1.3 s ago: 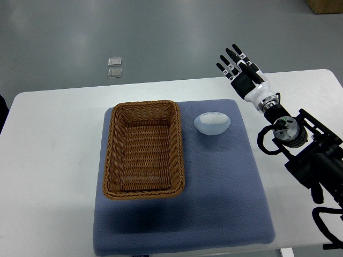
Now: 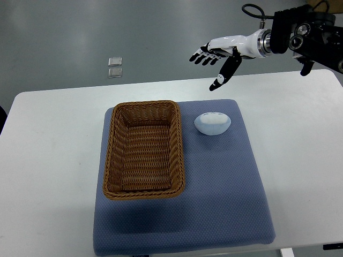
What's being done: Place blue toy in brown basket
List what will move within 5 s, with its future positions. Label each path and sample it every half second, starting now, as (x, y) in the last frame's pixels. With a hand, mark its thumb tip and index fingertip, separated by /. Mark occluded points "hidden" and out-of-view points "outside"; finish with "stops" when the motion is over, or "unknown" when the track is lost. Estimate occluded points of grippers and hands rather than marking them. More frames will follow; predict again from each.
light blue oval toy: (212, 123) (212, 123) (212, 123) (213, 120) (215, 114) (188, 108) (151, 120) (144, 135) (151, 144) (149, 147) (148, 148)
robot hand: (211, 89)/(191, 60) (212, 106)/(191, 79) (212, 123)/(192, 98) (212, 130)/(195, 107) (213, 120)/(202, 102) (186, 113)/(177, 95) (150, 126)/(140, 108) (143, 143)/(131, 124) (151, 155)/(138, 135) (150, 155)/(132, 131) (158, 109)/(146, 86)

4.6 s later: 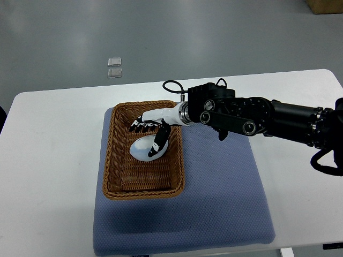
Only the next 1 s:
robot hand: (150, 155)/(130, 130) (160, 97)/(150, 75) (170, 39)/(169, 21)

